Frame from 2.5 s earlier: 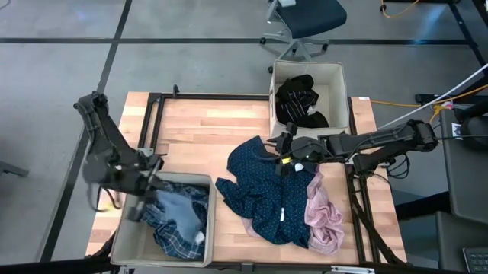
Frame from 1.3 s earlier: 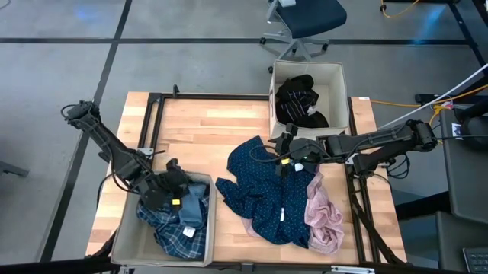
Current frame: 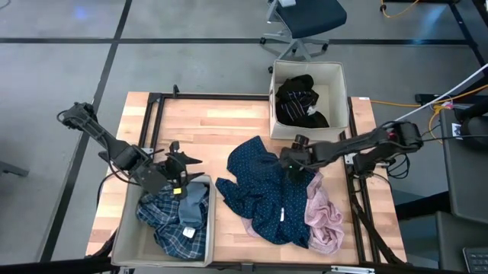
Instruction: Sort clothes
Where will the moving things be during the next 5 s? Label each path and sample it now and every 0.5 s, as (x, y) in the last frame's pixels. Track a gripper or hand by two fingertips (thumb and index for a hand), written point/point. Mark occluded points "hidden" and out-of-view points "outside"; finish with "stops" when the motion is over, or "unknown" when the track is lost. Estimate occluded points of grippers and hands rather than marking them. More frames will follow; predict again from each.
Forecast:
blue sock: hidden hidden hidden (264, 147) (255, 152) (247, 157) (242, 162) (237, 163) (201, 172) (178, 189) (191, 198)
robot's left gripper: (202, 162)/(204, 172) (202, 162)/(205, 172) (203, 161)/(205, 170) (213, 152)/(216, 161) (228, 143)/(232, 152) (242, 149)/(244, 158) (246, 150)/(247, 154) (245, 157)/(245, 157) (207, 166)/(207, 166) (185, 188)/(185, 188) (197, 190)/(197, 191)
robot's right gripper: (286, 161)/(289, 152) (289, 160)/(290, 158) (276, 150)/(276, 150) (258, 141)/(258, 141) (246, 139)/(246, 138) (243, 143)/(243, 143) (240, 149)/(240, 148) (243, 152)/(243, 145) (280, 158)/(280, 144) (288, 167)/(288, 155) (288, 165)/(290, 154)

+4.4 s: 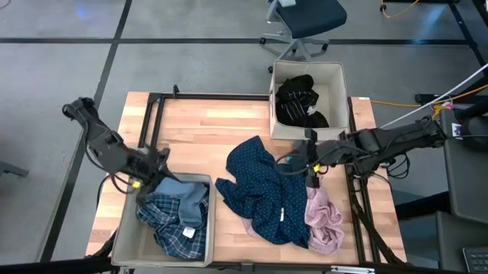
blue sock: (175, 187) (191, 197) stops
robot's left gripper: (183, 184)/(183, 185) (195, 192)/(195, 192) (190, 191)/(190, 198) (188, 164)/(188, 173) (216, 157)/(218, 165) (223, 155)/(225, 163) stops
robot's right gripper: (288, 168)/(288, 156) (288, 165)/(290, 154) (287, 165)/(289, 154) (287, 166)/(289, 155) (298, 163)/(303, 154) (305, 164)/(311, 156) (302, 163)/(306, 157) (300, 156)/(300, 156) (295, 157)/(296, 155) (302, 153)/(308, 148) (304, 152)/(305, 151)

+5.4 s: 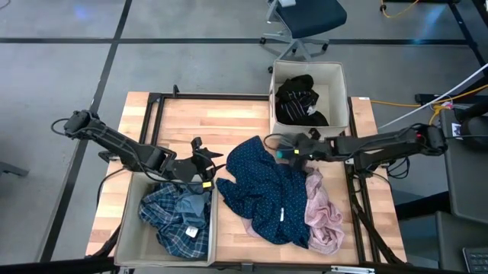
gray sock: (288, 142) (271, 153) (257, 162) (254, 164) (252, 165) (240, 167) (230, 165) (209, 186) (188, 207) (186, 204) (185, 202)
dark gray sock with teal patch: (288, 155) (270, 167) (256, 177) (254, 179) (252, 180) (258, 176) (262, 176) stops
robot's left gripper: (223, 155)/(226, 163) (231, 157)/(234, 165) (245, 165)/(246, 174) (248, 165)/(248, 174) (248, 167)/(248, 167) (236, 161)/(236, 161) (215, 147)/(215, 147) (190, 185)/(190, 185) (188, 191)/(187, 192) (186, 181)/(185, 188) (218, 156)/(218, 167)
robot's right gripper: (292, 147)/(292, 147) (270, 158)/(270, 157) (261, 168)/(261, 167) (259, 171)/(259, 170) (257, 172)/(257, 171) (265, 173)/(265, 172) (271, 171)/(272, 169) (271, 170)/(272, 168) (271, 170)/(271, 168) (271, 170)/(271, 168) (267, 162)/(267, 160)

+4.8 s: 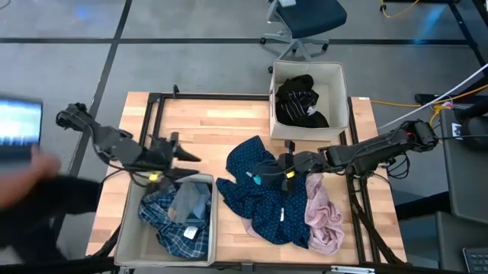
dark gray sock with teal patch: (262, 176) (262, 174) (263, 175) (261, 174) (259, 173) (255, 174) (249, 176) (243, 179) (200, 190) (189, 198) (188, 196)
passer-by's hand: (35, 146)/(58, 161) (43, 59)/(46, 65) outside outside outside outside outside outside outside outside outside
robot's left gripper: (201, 161)/(199, 171) (232, 155)/(234, 165) (235, 157)/(237, 166) (235, 157)/(237, 166) (238, 158)/(240, 167) (244, 157)/(245, 167) (248, 164)/(248, 171) (241, 171)/(241, 172) (188, 184)/(188, 184) (182, 194)/(183, 195) (177, 185)/(177, 191)
robot's right gripper: (268, 167)/(268, 166) (269, 165)/(269, 164) (264, 183)/(263, 173) (261, 173)/(261, 172) (258, 158)/(258, 158) (257, 167)/(257, 167) (252, 170)/(252, 169) (258, 170)/(257, 161) (274, 167)/(273, 154) stops

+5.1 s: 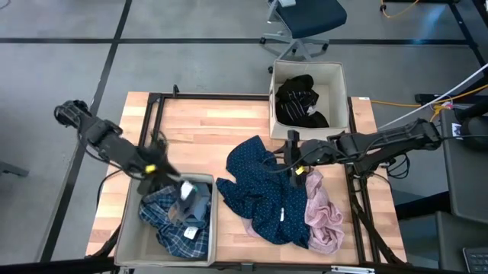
robot's left gripper: (180, 177)/(178, 184) (224, 174)/(223, 184) (248, 166)/(249, 175) (249, 164)/(250, 173) (249, 164)/(250, 173) (249, 164)/(250, 173) (249, 165)/(249, 174) (251, 164)/(252, 173) (252, 159)/(254, 170) (257, 162)/(258, 175) (260, 163)/(261, 175)
robot's right gripper: (272, 167)/(272, 154) (280, 175)/(279, 163) (294, 182)/(295, 171) (284, 185)/(284, 174) (271, 195)/(269, 184) (270, 188)/(269, 186) (269, 176)/(269, 175) (265, 167)/(264, 165) (261, 169)/(261, 168) (257, 166)/(257, 165) (250, 169)/(250, 168)

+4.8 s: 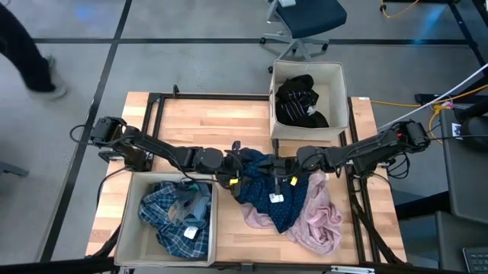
navy polka-dot shirt: (270, 185) (269, 183) (268, 182) (263, 178) (251, 173) (224, 164) (189, 159) (168, 179) (176, 201) (181, 216) (181, 218)
passer-by's hand: outside outside outside outside outside outside outside (21, 51)/(33, 66) outside outside (21, 26)/(19, 35)
robot's left gripper: (260, 162)/(260, 175) (260, 168)/(260, 171) (260, 168)/(260, 171) (254, 168)/(254, 171) (250, 165)/(249, 168) (225, 154)/(225, 157) (165, 130)/(163, 134) (152, 164)/(149, 167) (179, 199)/(177, 202) (191, 204)/(191, 207) (193, 202)/(194, 206)
robot's right gripper: (252, 169)/(252, 168) (250, 169)/(250, 168) (250, 172)/(250, 163) (276, 161)/(277, 146) (287, 159)/(290, 146) (286, 159)/(289, 146) (285, 159)/(289, 147) (285, 157)/(289, 145) (285, 157)/(289, 145) (284, 158)/(288, 146) (280, 160)/(285, 148)

